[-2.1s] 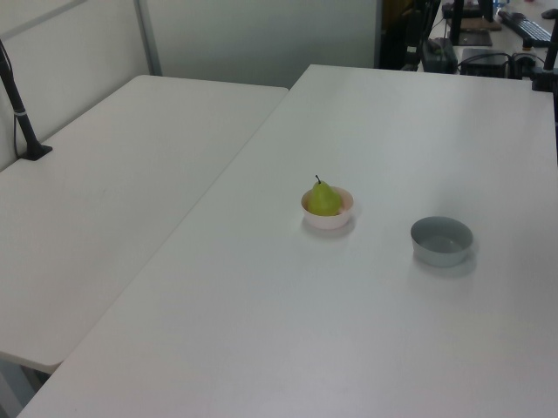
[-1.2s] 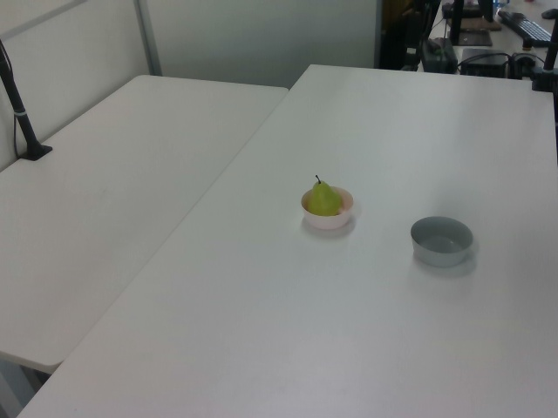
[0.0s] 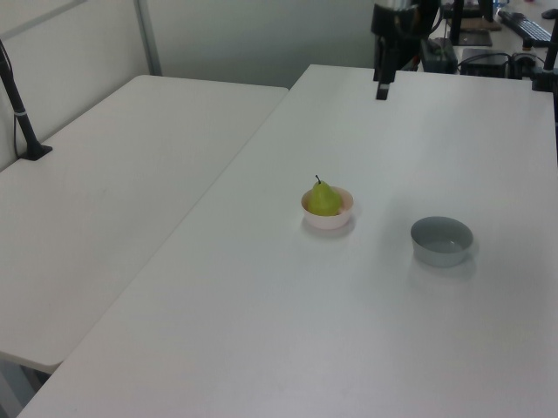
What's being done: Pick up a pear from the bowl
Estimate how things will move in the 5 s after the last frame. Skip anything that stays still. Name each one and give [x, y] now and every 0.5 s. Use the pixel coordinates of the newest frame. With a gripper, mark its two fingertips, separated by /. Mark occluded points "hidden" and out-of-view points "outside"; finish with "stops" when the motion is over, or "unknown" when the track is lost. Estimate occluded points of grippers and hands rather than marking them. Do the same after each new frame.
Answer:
green pear: [324, 200] [324, 200] [324, 200] [324, 200] [324, 200] [323, 199] [321, 195] [321, 182] [333, 152] [352, 115] [384, 74]
gripper: [379, 81]/[382, 98] [345, 122]/[341, 141] [334, 147]/[329, 167] [327, 172]/[324, 195] [326, 181]/[323, 205] [324, 188]/[321, 207] [323, 187]/[320, 207] [321, 169]/[317, 189] [332, 143]/[327, 161] [356, 107]/[348, 122] [391, 65]/[383, 74]

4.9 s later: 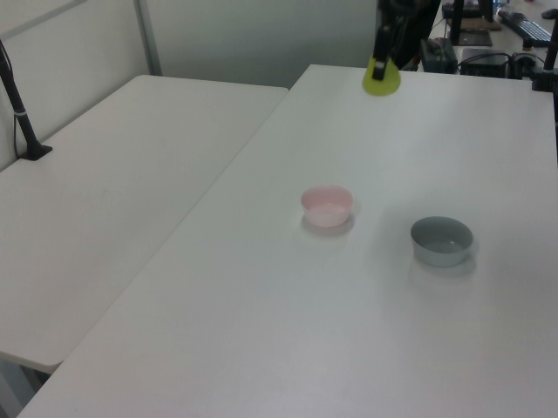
green pear: [381, 77] [405, 56] [415, 53] [398, 75] [386, 97] [378, 114] [374, 130] [373, 138] stops
gripper: [386, 69]/[378, 79] [408, 50]/[405, 59] [416, 47]/[417, 56] [403, 67]/[403, 76] [384, 93]/[383, 103] [381, 107]/[377, 118] [376, 126]/[372, 137] [377, 128]/[373, 141] [377, 118]/[371, 133] [387, 95]/[380, 108] [412, 67]/[403, 79]

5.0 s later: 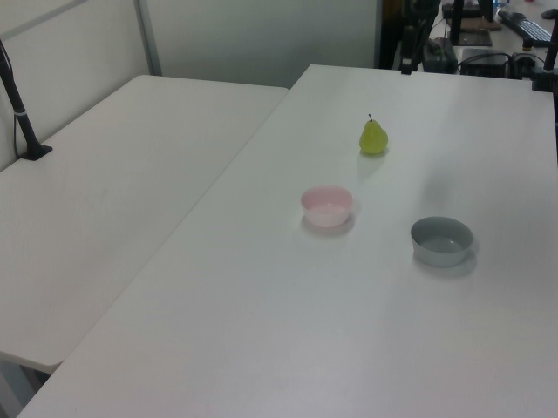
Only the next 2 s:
gripper: [414, 66]/[404, 77] [440, 43]/[429, 53] [437, 41]/[428, 52] [422, 44]/[416, 57] [416, 50]/[410, 63]

